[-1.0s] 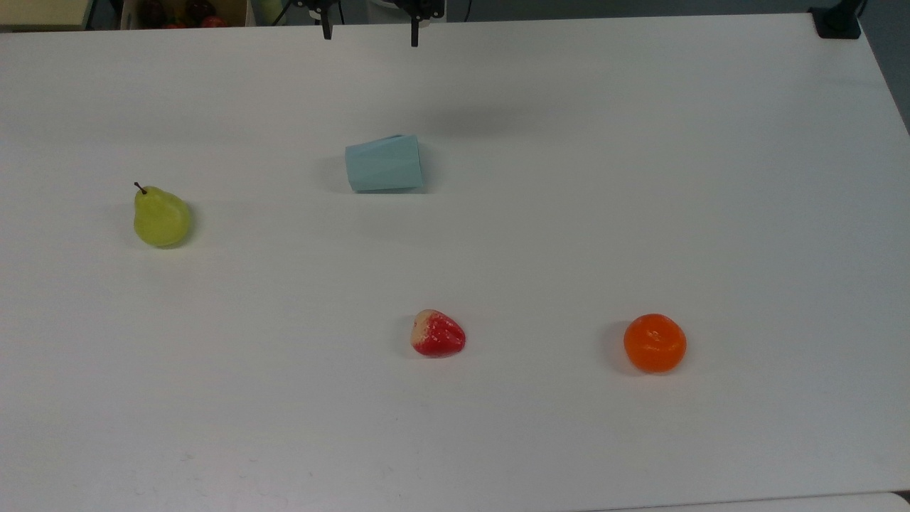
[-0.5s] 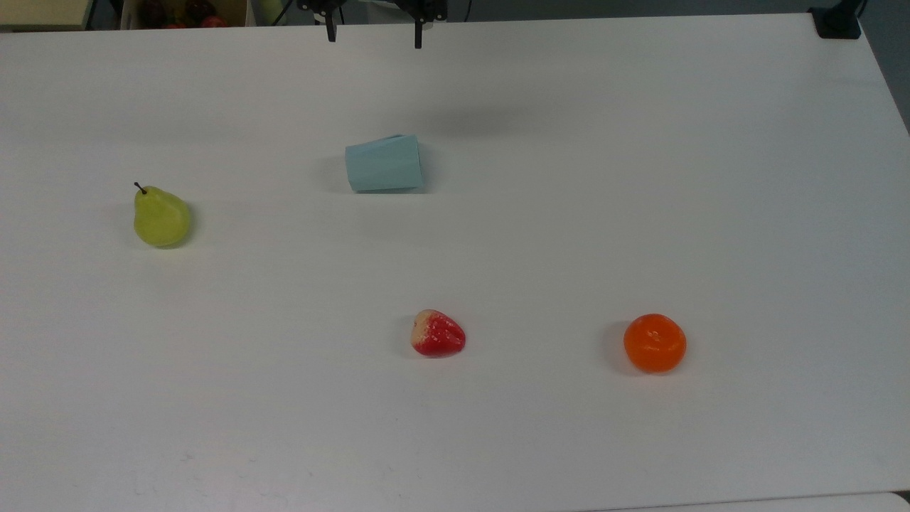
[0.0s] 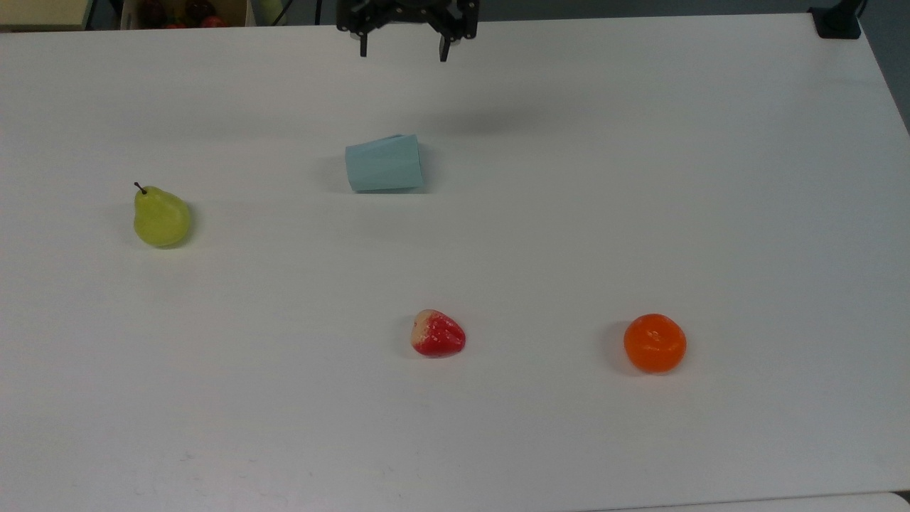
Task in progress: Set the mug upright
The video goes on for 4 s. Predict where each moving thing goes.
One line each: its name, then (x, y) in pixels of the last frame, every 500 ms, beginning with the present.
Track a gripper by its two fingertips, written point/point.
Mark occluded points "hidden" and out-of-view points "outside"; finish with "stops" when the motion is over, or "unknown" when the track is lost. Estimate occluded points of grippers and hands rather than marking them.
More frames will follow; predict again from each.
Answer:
teal faceted mug: (385, 164) (385, 164) (385, 164) (385, 164) (394, 160) (419, 164) (476, 178) (490, 190) (487, 187)
gripper: (366, 52)/(438, 58) (385, 78)/(447, 93) (389, 117)/(437, 138) (373, 138)/(407, 154) (375, 148)/(381, 152) (377, 142)/(382, 145) (449, 172)/(455, 173) (459, 192)/(471, 192) (431, 173)/(488, 173)

